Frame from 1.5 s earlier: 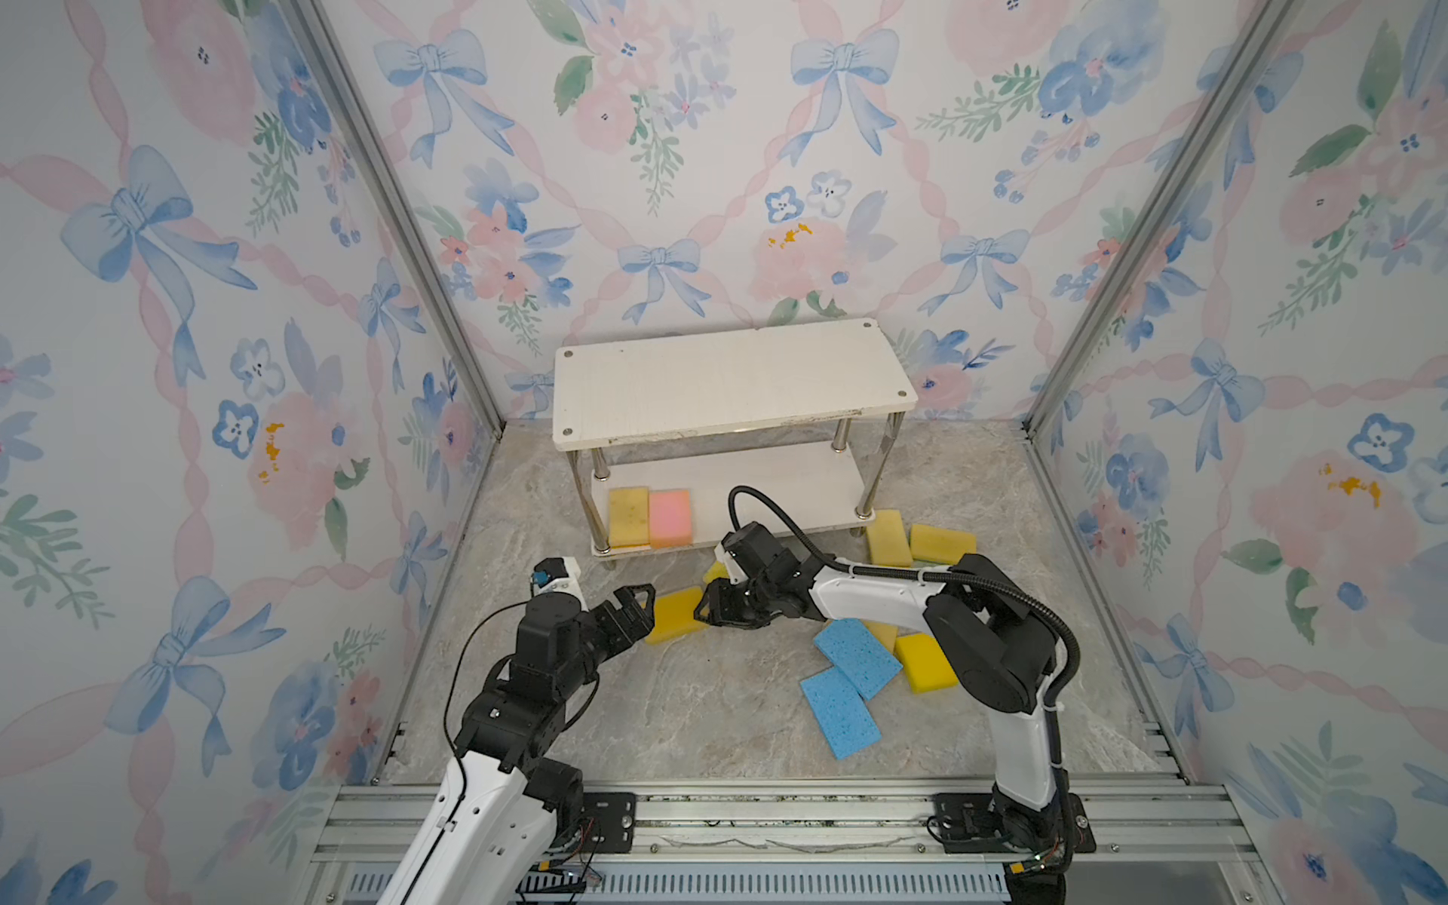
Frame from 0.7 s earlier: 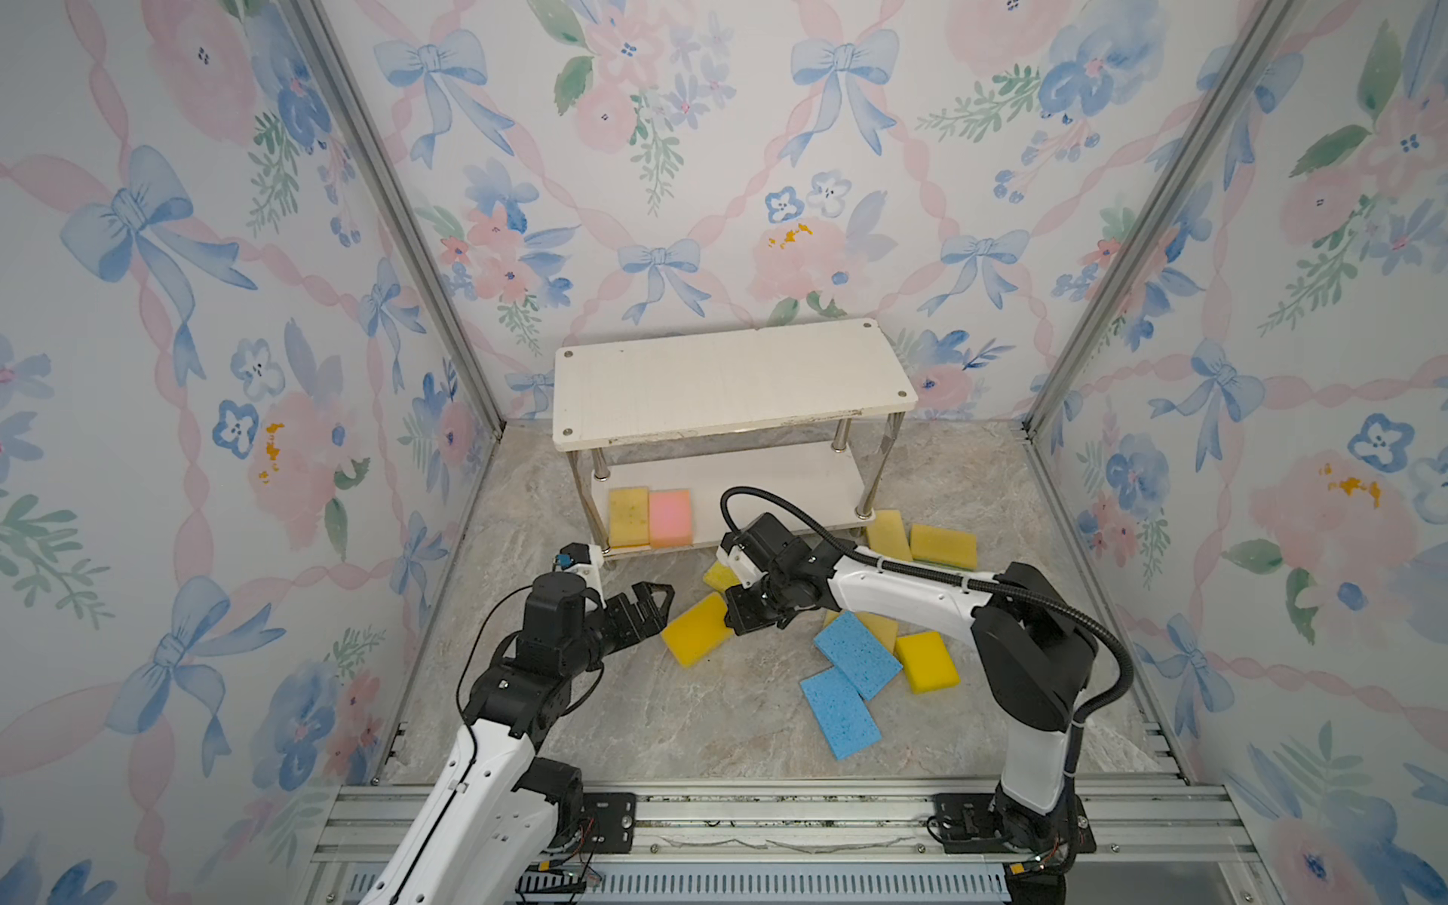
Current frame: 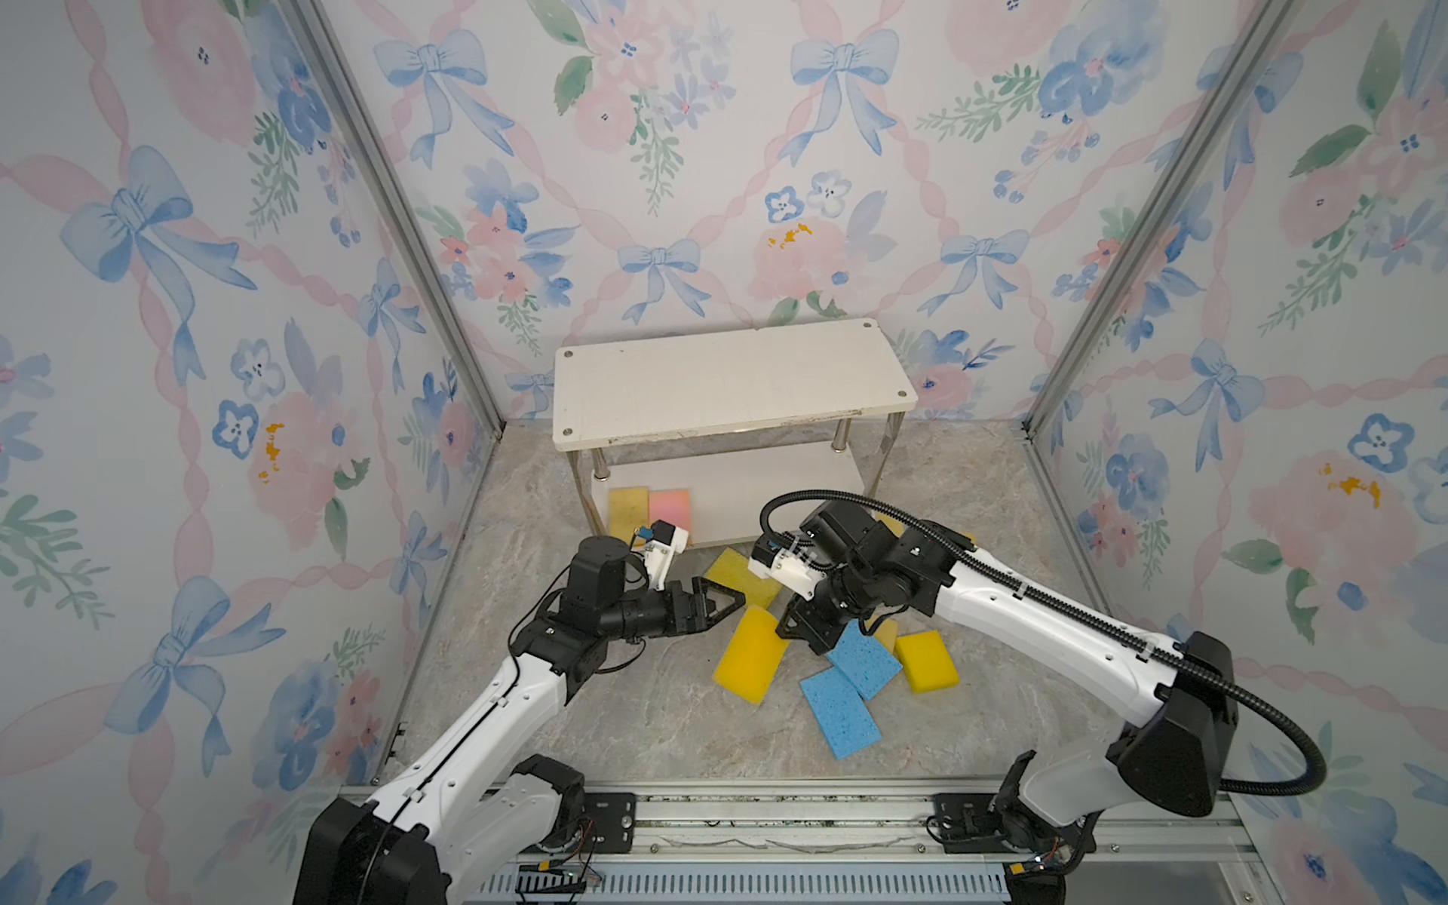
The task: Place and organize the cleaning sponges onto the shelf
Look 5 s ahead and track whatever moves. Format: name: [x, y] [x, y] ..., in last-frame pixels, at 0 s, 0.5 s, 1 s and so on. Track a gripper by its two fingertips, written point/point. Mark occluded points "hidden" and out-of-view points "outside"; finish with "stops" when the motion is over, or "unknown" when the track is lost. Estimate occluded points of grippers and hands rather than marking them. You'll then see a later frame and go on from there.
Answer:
golden yellow sponge: [753, 654] [742, 643] [731, 633] [709, 621] [698, 612] [695, 611] [695, 611] [699, 595] [717, 549] [728, 511] [720, 511]
robot's left gripper: [714, 605]/[743, 599] [749, 616]/[767, 612] [758, 610]/[760, 609] [686, 599]/[687, 596] [677, 589]/[678, 586] [677, 589]/[678, 586] [677, 589]/[678, 586] [673, 594]/[679, 580] [619, 583]/[649, 560] [612, 600]/[650, 577] [611, 602]/[651, 579]
robot's right gripper: [781, 632]/[781, 632] [779, 622]/[779, 621] [779, 618]/[794, 599] [791, 614]/[821, 613] [730, 621]/[761, 619] [708, 629]/[731, 626] [710, 634]/[722, 632] [716, 629]/[716, 629] [739, 549]/[740, 550] [741, 529]/[742, 529] [729, 528]/[730, 528]

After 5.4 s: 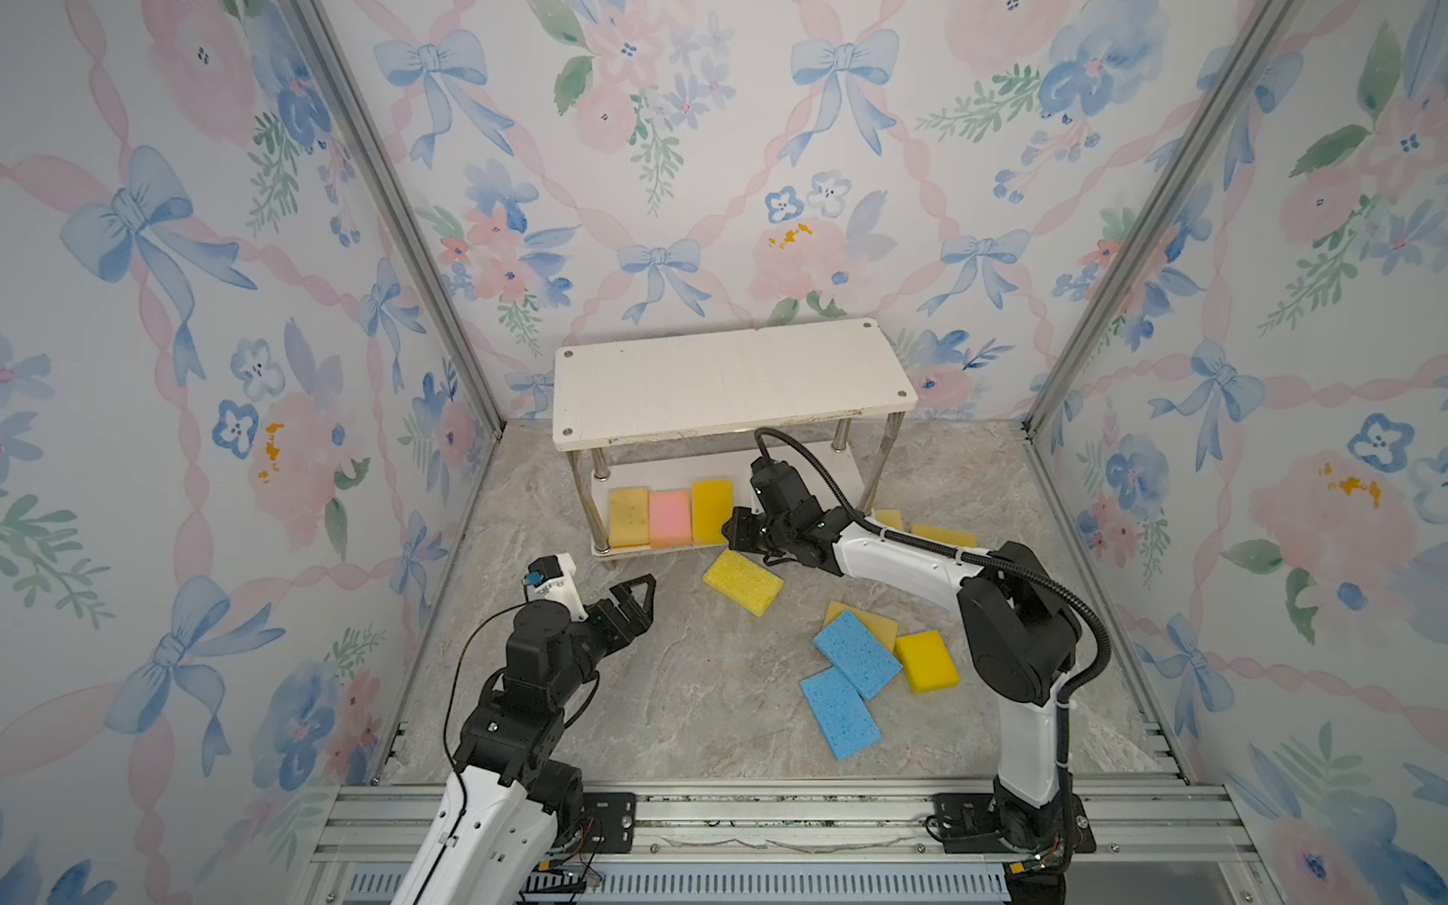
robot's left gripper: [611, 602]/[652, 579] [610, 602]/[651, 578] [611, 603]/[652, 579] [613, 602]/[653, 579] [613, 603]/[654, 580] [613, 603]/[654, 580] [636, 632]/[669, 606] [662, 637]/[691, 608] stops
robot's right gripper: [724, 528]/[730, 529] [714, 527]/[738, 531] [728, 533]/[753, 537] [719, 558]/[724, 560] [712, 549]/[715, 550] [710, 546]/[717, 549] [739, 567]/[763, 569] [756, 569]/[781, 568] [745, 582]/[768, 581] [742, 604]/[757, 601] [759, 620]/[762, 619]

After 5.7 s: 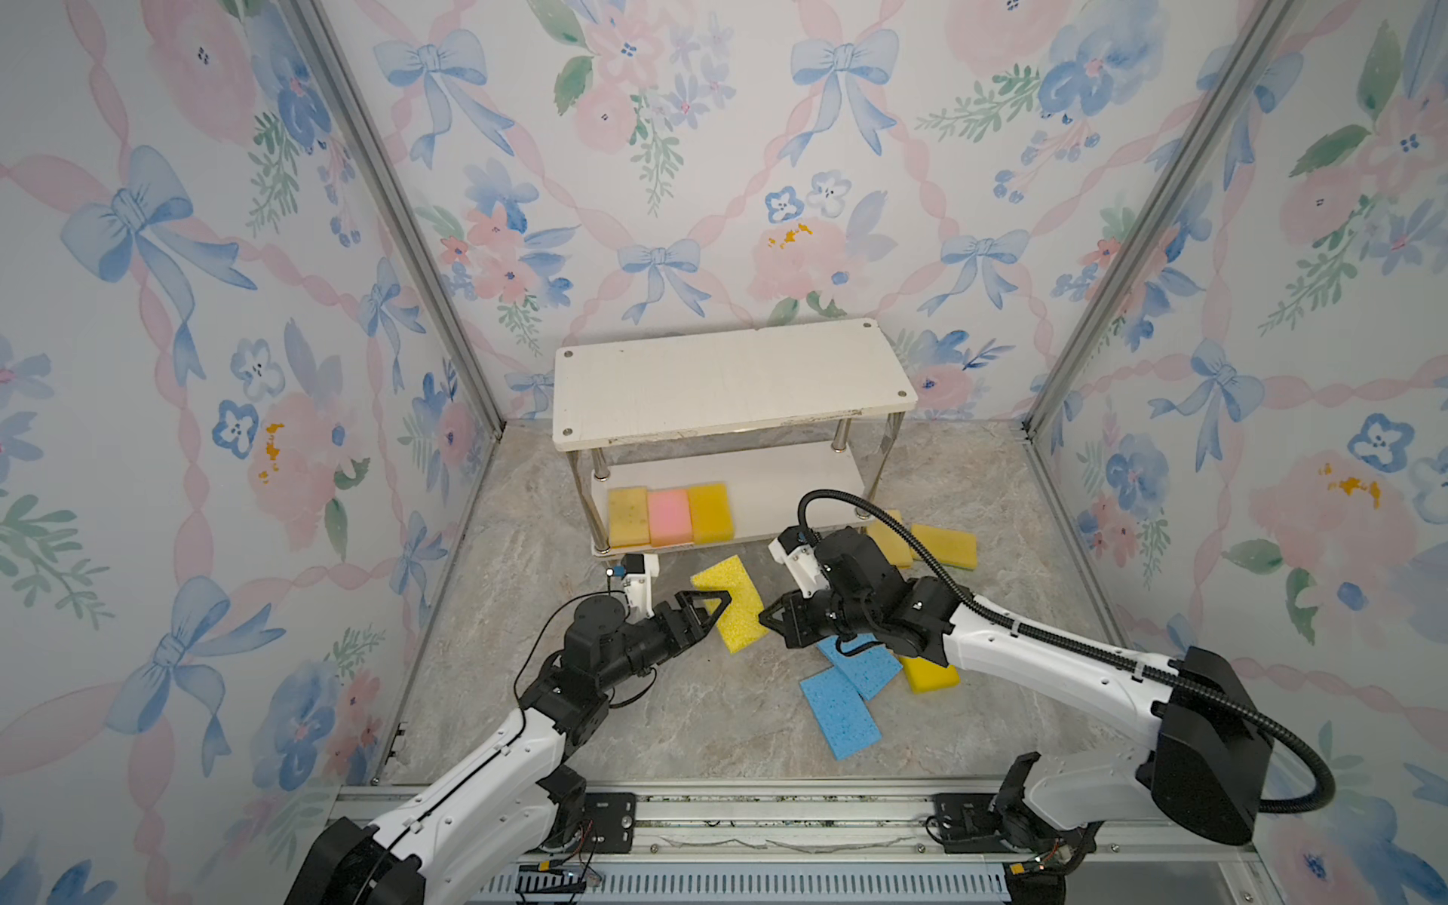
light yellow sponge: [733, 602] [731, 604] [733, 595] [733, 593] [734, 593] [736, 592] [741, 587] [766, 564] [773, 524] [761, 504] [755, 503]
robot's left gripper: [708, 612]/[728, 597] [721, 595]/[723, 593] [724, 586]/[725, 585] [724, 586]/[725, 585] [727, 586]/[728, 585] [728, 584]/[729, 583] [728, 582]/[729, 582] [719, 589]/[734, 575] [651, 590]/[679, 574] [640, 606]/[676, 587] [639, 607]/[675, 588]
robot's right gripper: [760, 620]/[762, 620] [755, 624]/[765, 621] [767, 635]/[785, 637] [763, 629]/[775, 632] [762, 627]/[776, 631] [762, 618]/[773, 622] [769, 614]/[772, 615] [789, 592]/[790, 592] [795, 543]/[795, 544] [776, 524]/[776, 524] [771, 520]/[772, 520]

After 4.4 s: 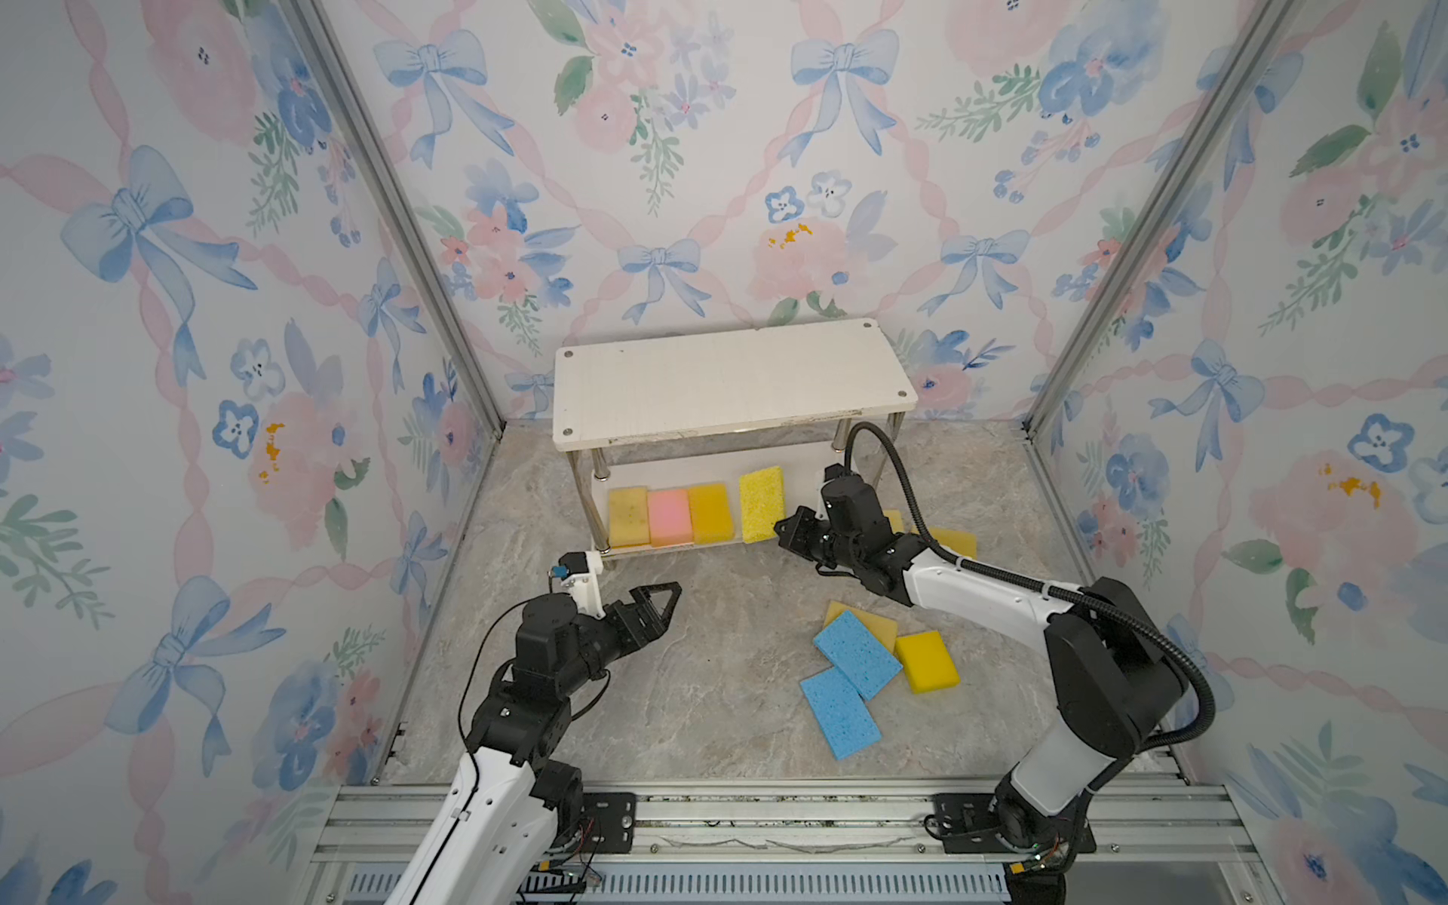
robot's left gripper: [642, 606]/[677, 587] [639, 607]/[675, 588] [639, 608]/[675, 588] [638, 607]/[674, 588] [642, 607]/[676, 587] [662, 607]/[693, 585] [750, 656]/[786, 642] [781, 646]/[814, 635] [807, 644]/[835, 635] [825, 641]/[833, 638] [814, 618]/[816, 617]
robot's right gripper: [778, 525]/[778, 526] [773, 519]/[774, 519] [763, 522]/[768, 524] [759, 517]/[782, 528] [768, 523]/[799, 534] [825, 572]/[865, 575] [874, 651]/[916, 656] [865, 646]/[901, 658] [861, 649]/[895, 662] [858, 647]/[892, 660] [870, 616]/[905, 627]

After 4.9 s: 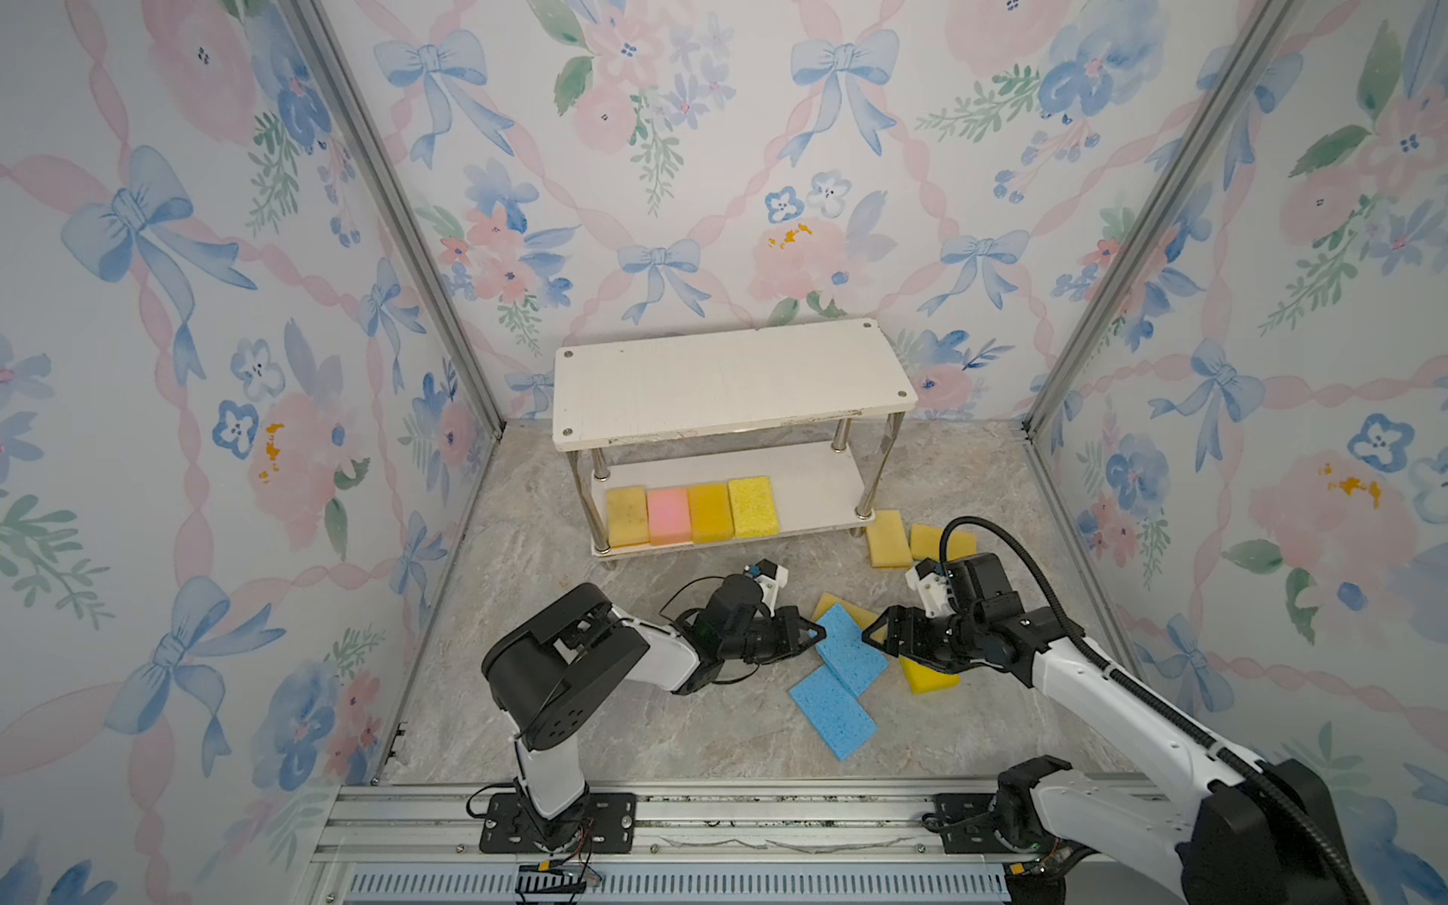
blue sponge: [848, 649] [828, 630] [810, 613] [807, 613] [806, 611] [806, 609] [806, 602] [808, 576] [808, 514] [803, 495] [802, 493]
robot's left gripper: [822, 634]/[824, 633] [791, 595]/[792, 595] [781, 596]/[782, 596] [778, 596]/[779, 596] [776, 594]/[778, 593] [775, 593]/[776, 592] [774, 592]/[775, 591] [716, 575]/[743, 567] [650, 593]/[685, 581] stops
robot's right gripper: [864, 636]/[899, 649] [864, 611]/[893, 620] [840, 621]/[859, 623] [837, 623]/[850, 624] [833, 622]/[849, 624] [836, 622]/[847, 624] [837, 626]/[837, 626] [836, 603]/[837, 604] [828, 525]/[829, 526] [828, 514]/[829, 514] [819, 510]/[820, 510]

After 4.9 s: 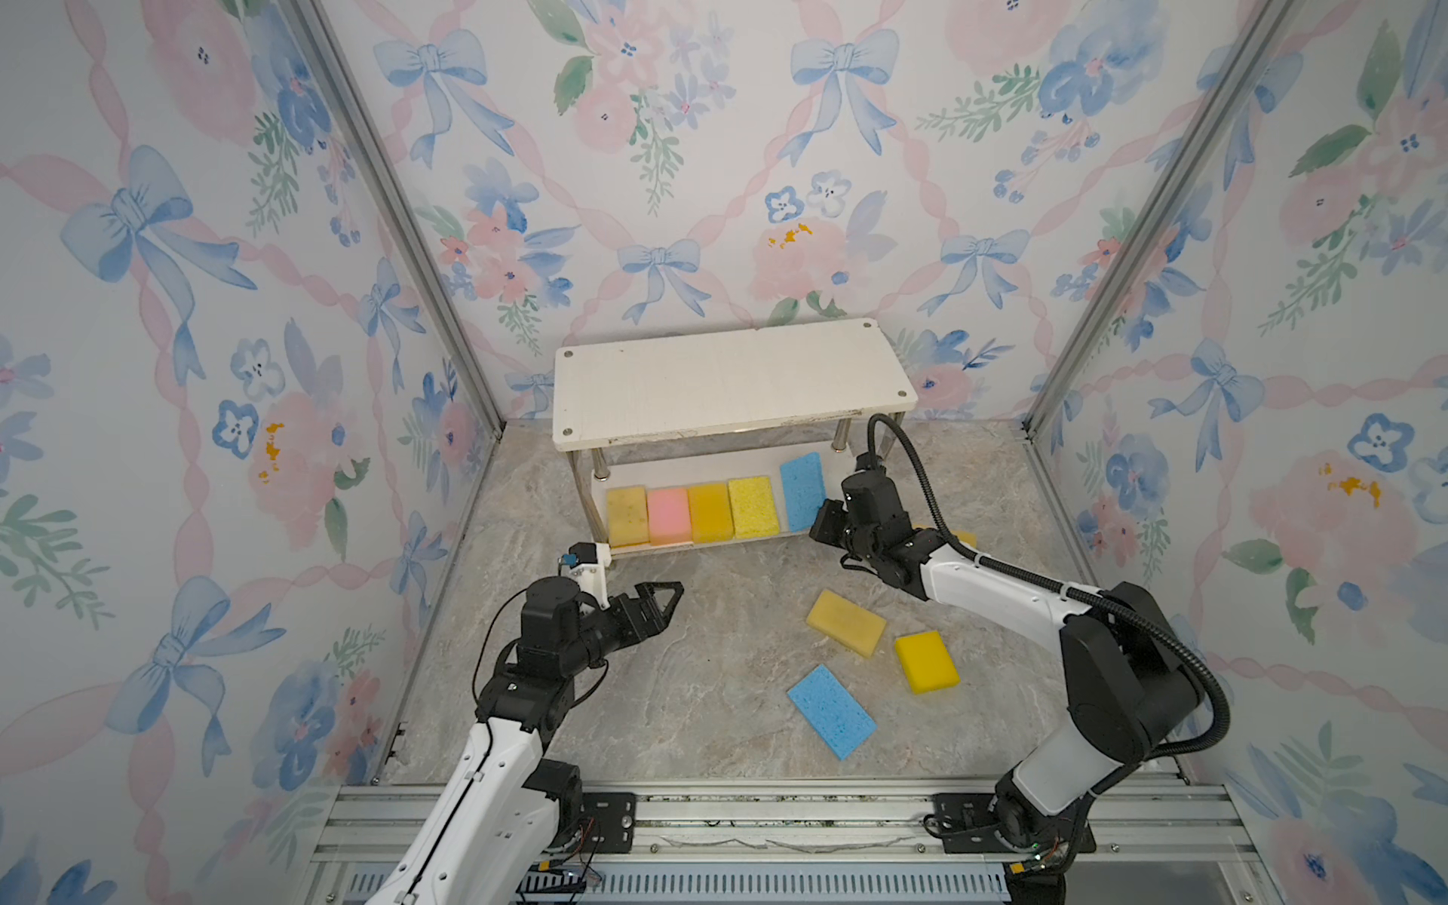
blue sponge: [830, 710] [830, 710] [830, 710] [830, 710] [830, 710] [830, 710] [830, 710] [830, 710] [830, 710] [829, 712] [814, 684]
robot's left gripper: [643, 602]/[680, 587] [641, 603]/[679, 587] [641, 603]/[679, 587] [640, 604]/[678, 587] [641, 604]/[679, 587] [690, 639]/[727, 629] [701, 641]/[736, 628] [690, 630]/[723, 616] [688, 633]/[720, 618] [688, 634]/[721, 619] [699, 644]/[731, 629]
robot's right gripper: [821, 511]/[822, 512] [815, 511]/[816, 511] [816, 513]/[817, 513] [812, 513]/[829, 518] [811, 517]/[836, 525] [828, 581]/[864, 586] [811, 713]/[860, 688] [809, 737]/[854, 701] [810, 740]/[856, 703] [818, 735]/[853, 709] [812, 707]/[842, 687]

